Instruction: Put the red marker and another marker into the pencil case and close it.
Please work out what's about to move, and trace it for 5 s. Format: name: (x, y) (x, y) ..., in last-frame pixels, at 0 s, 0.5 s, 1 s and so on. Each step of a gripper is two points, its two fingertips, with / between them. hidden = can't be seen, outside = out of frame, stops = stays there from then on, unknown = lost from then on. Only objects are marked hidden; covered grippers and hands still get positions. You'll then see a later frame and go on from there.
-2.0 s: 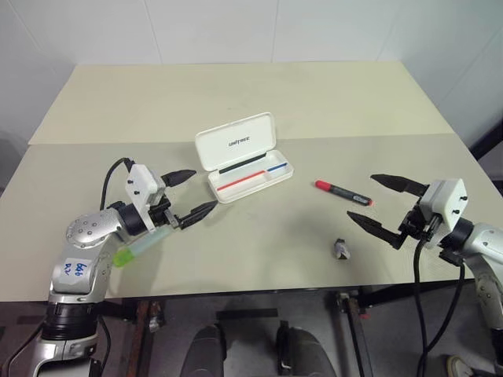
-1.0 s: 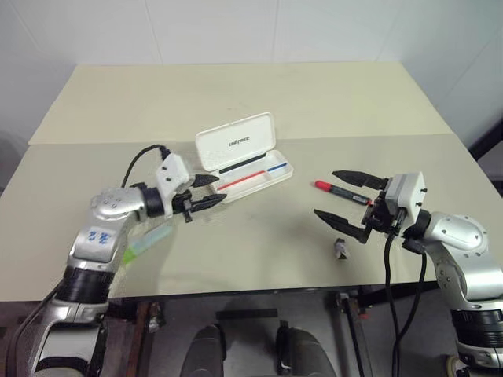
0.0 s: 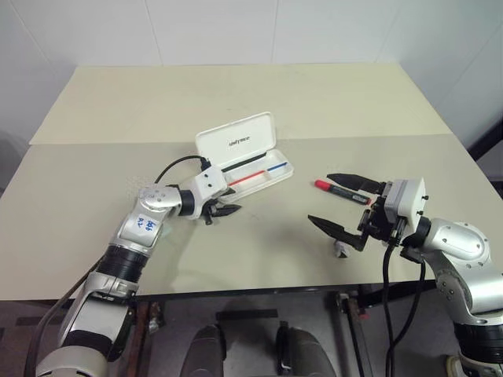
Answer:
white pencil case: (243, 158) (249, 158) (256, 180) (249, 193) (252, 195) (253, 195) (248, 196) stops
black marker with red cap: (343, 193) (343, 193) (341, 193) (335, 192) (338, 192) (339, 192) (333, 192) (329, 194) (326, 195) (323, 203) (261, 212)
green highlighter: (142, 246) hidden (138, 249) (132, 253) (136, 250) (137, 249) (130, 254) stops
small grey and white eraser: (341, 249) (341, 249) (341, 249) (335, 248) (337, 248) (338, 248) (333, 247) stops
left gripper: (236, 191)/(241, 207) (239, 195)/(241, 201) (239, 218)/(241, 224) (230, 230)/(232, 236) (232, 223)/(235, 243) (230, 210)/(236, 243) (208, 195)/(215, 235) (191, 190)/(201, 230) (185, 184)/(196, 222) (171, 195)/(184, 230) (170, 202)/(184, 237)
right gripper: (326, 175)/(307, 215) (329, 166)/(307, 207) (327, 159)/(306, 201) (324, 160)/(304, 201) (330, 163)/(311, 200) (341, 166)/(325, 198) (339, 184)/(327, 207) (332, 189)/(325, 203) (328, 192)/(323, 200) (326, 198)/(323, 209) (264, 207)/(264, 221)

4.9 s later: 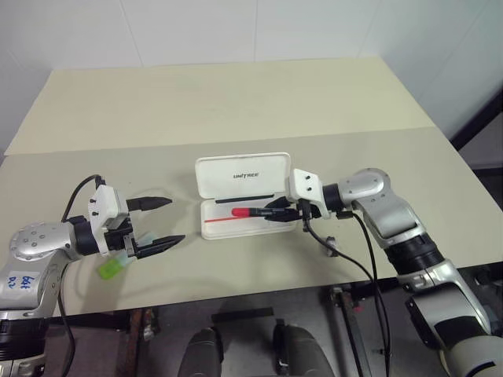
green highlighter: (127, 257) (126, 258) (125, 260) (123, 260) (124, 257) (125, 254) (160, 233) (210, 221) (234, 219) (239, 224) (239, 225)
left gripper: (172, 200)/(186, 236) (164, 207)/(179, 242) (155, 215)/(172, 247) (141, 226)/(159, 254) (136, 235)/(149, 254) (130, 243)/(140, 254) (168, 223)/(175, 236) (216, 212)/(222, 227) (239, 210)/(244, 226) (247, 207)/(252, 237) (245, 206)/(249, 243)
right gripper: (265, 207)/(264, 218) (262, 207)/(266, 231) (260, 207)/(268, 243) (267, 209)/(278, 252) (273, 207)/(282, 251) (278, 206)/(286, 251) (300, 205)/(303, 247) (313, 205)/(310, 245) (318, 203)/(311, 243) (321, 205)/(312, 244) (330, 209)/(316, 242)

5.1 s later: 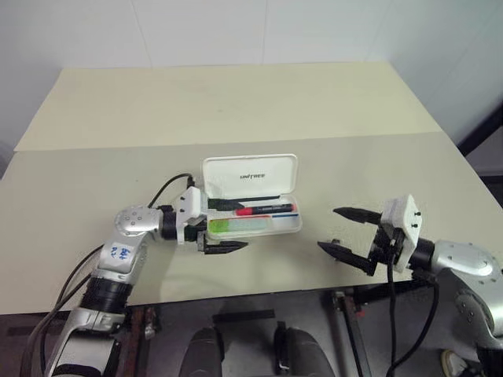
white pencil case: (252, 196) (250, 196) (247, 196) (246, 196) (244, 196) (244, 196) (242, 196) (240, 197) (240, 197) stops
black marker with red cap: (265, 210) (263, 209) (261, 209) stops
small grey and white eraser: (336, 248) (334, 248) (333, 247) (327, 239) (319, 225) (296, 221) (277, 218) stops
left gripper: (244, 207)/(248, 244) (234, 208)/(238, 246) (229, 203)/(233, 242) (225, 199)/(230, 238) (220, 198)/(226, 237) (210, 199)/(220, 238) (204, 200)/(216, 239) (200, 198)/(213, 236) (185, 193)/(198, 222) (178, 198)/(179, 201) (186, 177)/(188, 180)
right gripper: (332, 210)/(317, 242) (334, 231)/(308, 252) (347, 232)/(317, 244) (336, 227)/(314, 235) (314, 218)/(307, 223) (293, 215)/(288, 224) (275, 208)/(272, 224) (275, 196)/(275, 231) (307, 179)/(305, 220) (320, 174)/(318, 217) (322, 175)/(318, 217)

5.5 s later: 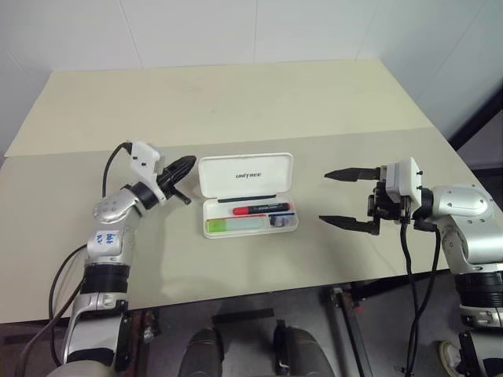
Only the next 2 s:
white pencil case: (248, 196) (260, 198) (260, 213) stops
black marker with red cap: (261, 209) (272, 210) hidden hidden hidden
left gripper: (194, 156)/(196, 159) (221, 154)/(222, 157) (244, 194)/(244, 197) (256, 199)/(257, 202) (263, 196)/(263, 199)
right gripper: (324, 175)/(318, 217) (323, 175)/(316, 217) (325, 174)/(315, 214) (324, 176)/(311, 215) (322, 179)/(306, 218)

